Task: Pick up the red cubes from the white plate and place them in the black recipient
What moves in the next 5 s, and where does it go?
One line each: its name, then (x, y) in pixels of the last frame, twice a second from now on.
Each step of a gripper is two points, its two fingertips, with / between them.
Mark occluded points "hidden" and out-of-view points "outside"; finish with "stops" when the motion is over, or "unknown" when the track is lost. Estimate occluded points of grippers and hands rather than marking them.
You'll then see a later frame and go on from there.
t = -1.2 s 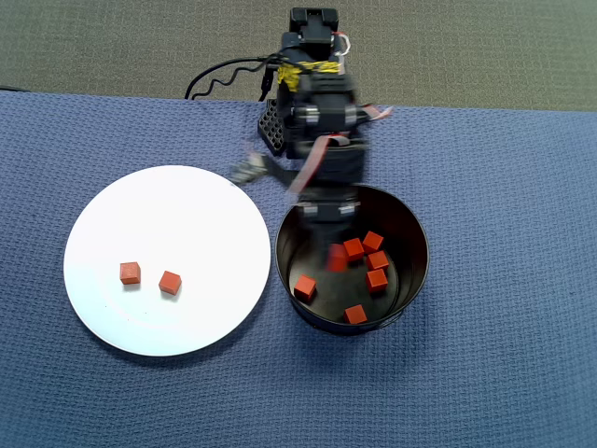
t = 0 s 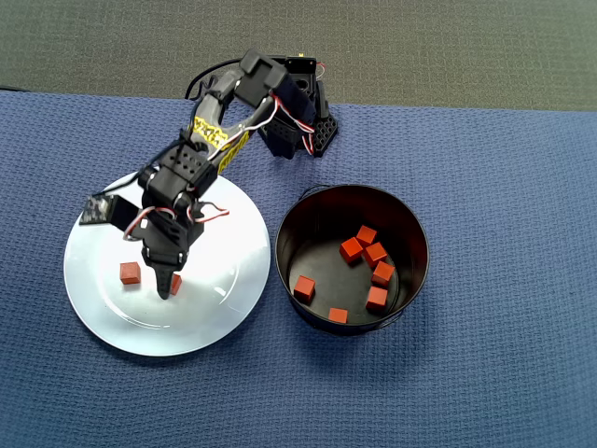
red cube: (170, 283) (170, 283) (170, 283) (172, 280) (217, 268) (287, 274) (355, 293) (361, 289) stops
red cube: (130, 273) (130, 273) (130, 273) (130, 273) (130, 273) (130, 273) (130, 273) (130, 273) (130, 273) (136, 271) (167, 261)
gripper: (175, 265)/(169, 287) (176, 274)/(170, 297) (178, 273)/(174, 288) (178, 273)/(177, 276) (168, 257)/(166, 260) (312, 255)/(312, 257) (259, 258)/(257, 283) (153, 244)/(150, 270) (144, 257)/(141, 279) (137, 258)/(134, 277) (131, 260)/(130, 266)

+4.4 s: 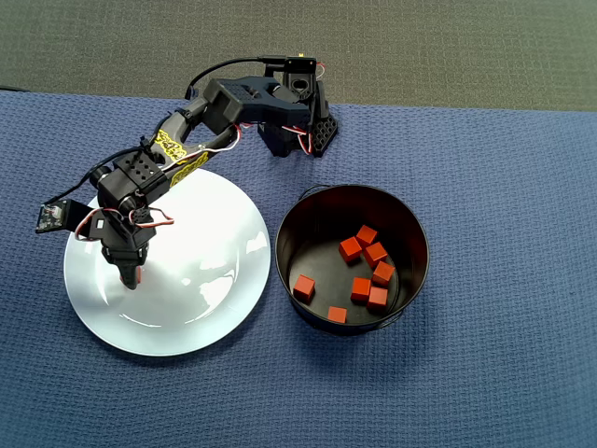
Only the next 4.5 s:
red cube: (130, 273) (160, 263) (191, 253) (222, 243) (326, 264) (343, 269) stops
gripper: (138, 258)/(135, 277) (133, 260)/(130, 272) (126, 259)/(124, 262) (217, 238)/(216, 240) (333, 230)/(342, 248) (325, 211)/(333, 229) (320, 215)/(326, 231) (283, 194)/(283, 206) (274, 193)/(274, 201) (279, 198)/(279, 199)

